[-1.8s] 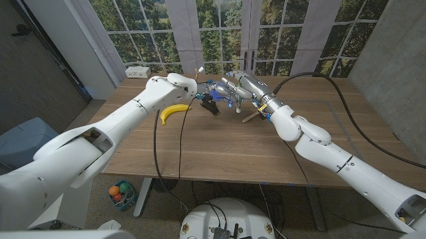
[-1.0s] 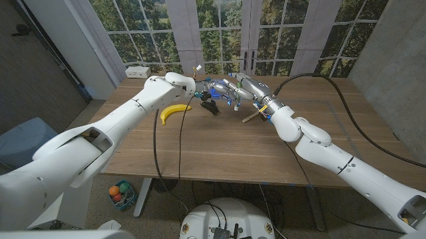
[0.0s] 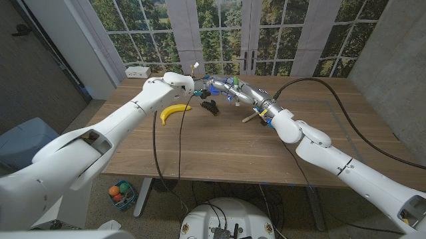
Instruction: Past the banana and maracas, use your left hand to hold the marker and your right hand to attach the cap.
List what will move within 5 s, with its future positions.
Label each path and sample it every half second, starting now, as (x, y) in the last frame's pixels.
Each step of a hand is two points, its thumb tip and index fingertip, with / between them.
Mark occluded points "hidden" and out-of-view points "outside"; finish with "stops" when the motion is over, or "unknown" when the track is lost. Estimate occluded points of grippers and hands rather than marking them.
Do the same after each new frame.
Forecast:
green and white marker: (236, 92) (238, 93) (237, 97) (238, 100) (238, 102) (238, 101) (237, 98) stops
left hand: (234, 98)/(240, 91) (235, 99)/(241, 92) (234, 102)/(240, 96) (235, 104)/(242, 99) (235, 105)/(242, 100) (235, 105)/(241, 100) (234, 103)/(240, 98) stops
right hand: (224, 85)/(227, 80) (227, 84)/(232, 79) (229, 77)/(235, 70) (220, 78)/(224, 72) (216, 79)/(220, 73) (215, 81)/(220, 76) (219, 80)/(223, 75) (220, 78)/(222, 75) (216, 79)/(218, 76) (218, 78)/(220, 74) (229, 74)/(228, 69)

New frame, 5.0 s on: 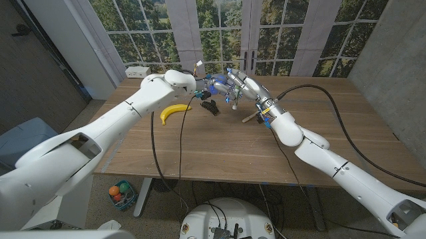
green and white marker: (236, 96) (236, 97) (233, 98) (228, 100) (222, 104) (218, 108) (216, 113) (215, 118) (215, 123) (215, 127) (215, 127)
left hand: (233, 100)/(240, 95) (232, 100)/(240, 96) (229, 102)/(237, 97) (223, 104)/(231, 101) (217, 107)/(226, 105) (213, 111)/(221, 110) (210, 116)/(219, 115) (210, 119)/(218, 118) (209, 123)/(217, 122) (209, 124)/(217, 123) (212, 114)/(221, 111)
right hand: (229, 74)/(228, 69) (243, 69)/(238, 60) (254, 72)/(248, 58) (260, 74)/(256, 61) (269, 78)/(270, 64) (274, 81)/(277, 66) stops

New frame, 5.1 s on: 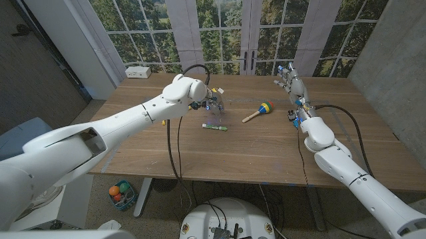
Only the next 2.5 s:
left hand: (212, 112)/(222, 109) (229, 104)/(227, 94) (227, 91)/(222, 81) (220, 77)/(217, 70) (211, 75)/(212, 63) (206, 72)/(205, 58)

